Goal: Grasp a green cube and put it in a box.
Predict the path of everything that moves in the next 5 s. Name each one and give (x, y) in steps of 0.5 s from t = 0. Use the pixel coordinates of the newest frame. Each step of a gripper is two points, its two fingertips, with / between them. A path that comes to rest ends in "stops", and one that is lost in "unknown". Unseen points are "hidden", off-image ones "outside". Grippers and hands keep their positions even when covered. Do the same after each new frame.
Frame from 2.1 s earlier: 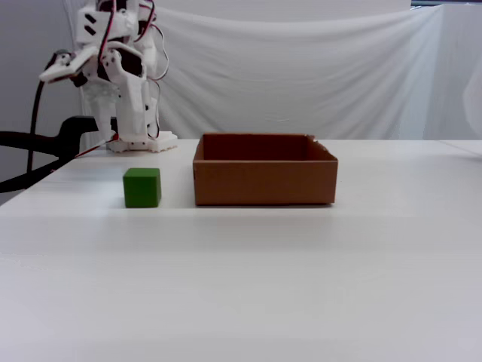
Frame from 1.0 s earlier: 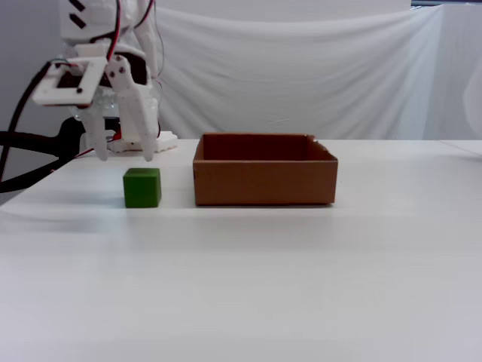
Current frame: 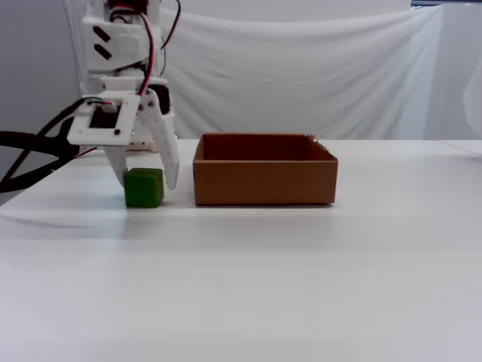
green cube: (144, 188) (144, 188) (142, 162) (185, 121) (249, 121) (252, 145) (255, 165) stops
white robot gripper: (126, 189)/(172, 189) (125, 189)/(164, 190) (122, 162)/(161, 164) (167, 124)/(205, 122) (233, 124)/(267, 121) (236, 148)/(269, 144) (238, 167)/(272, 164) (240, 170)/(276, 167) (208, 128)/(246, 124) (110, 117)/(144, 112) (112, 156)/(136, 155)

